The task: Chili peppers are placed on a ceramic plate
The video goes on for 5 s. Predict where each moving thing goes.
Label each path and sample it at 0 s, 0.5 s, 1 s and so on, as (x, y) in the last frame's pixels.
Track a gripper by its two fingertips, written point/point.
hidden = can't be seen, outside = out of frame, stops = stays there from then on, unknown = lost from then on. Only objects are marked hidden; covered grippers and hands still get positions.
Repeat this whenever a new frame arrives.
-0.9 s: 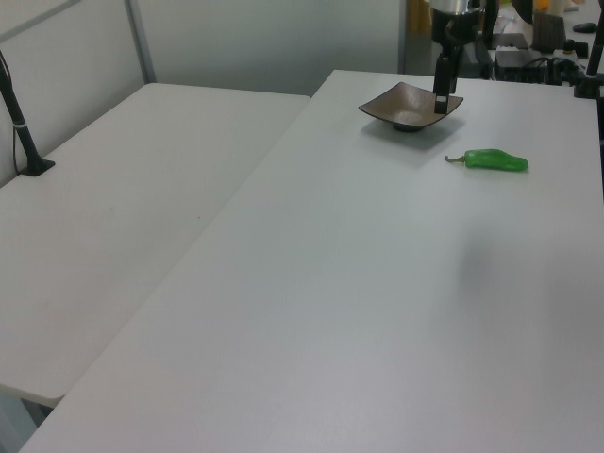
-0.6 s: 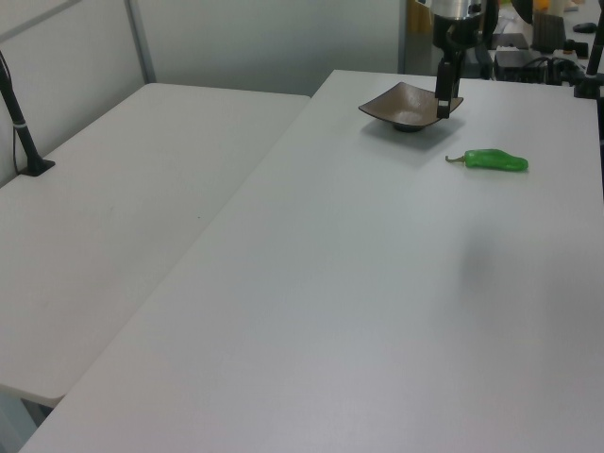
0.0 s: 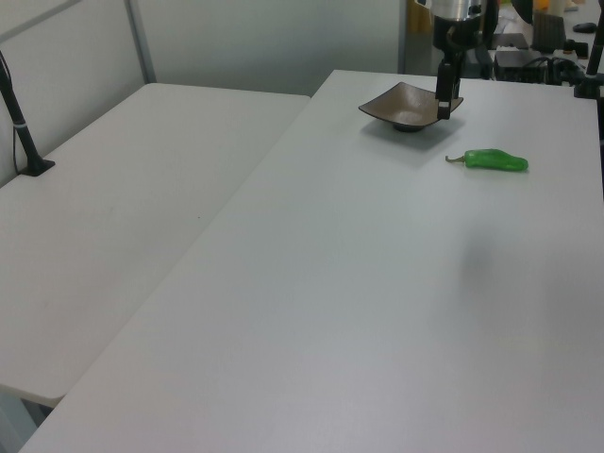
green chili pepper: (493, 160) (493, 160) (493, 160) (493, 160) (493, 160) (493, 160) (493, 160) (494, 154) (485, 141) (459, 115) (433, 99)
gripper: (452, 100)/(444, 119) (453, 100)/(444, 119) (450, 102)/(440, 122) (456, 100)/(448, 122) (467, 107)/(459, 130) (480, 129)/(473, 152) (491, 150)/(484, 172) (491, 160)/(489, 167) (485, 156)/(484, 159) (453, 129)/(451, 131) (425, 112)/(423, 115)

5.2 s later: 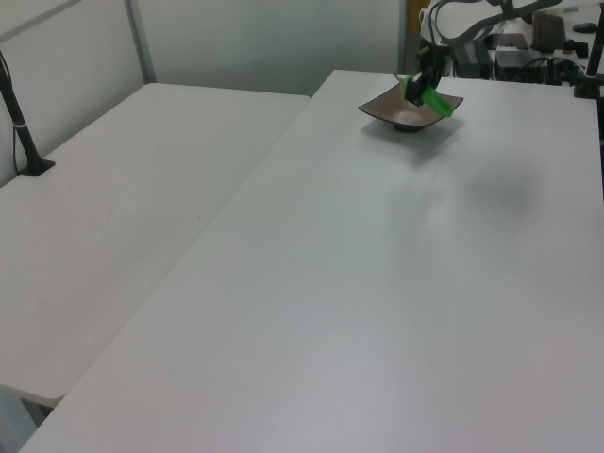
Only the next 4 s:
green chili pepper: (426, 96) (419, 89) (406, 112) stops
gripper: (419, 107)/(416, 109) (412, 87)/(406, 88) (421, 82)/(397, 85) (418, 90)/(395, 93) (433, 105)/(412, 111) (446, 111)/(426, 121) (461, 105)/(445, 122) (454, 103)/(442, 123) (451, 109)/(440, 129)

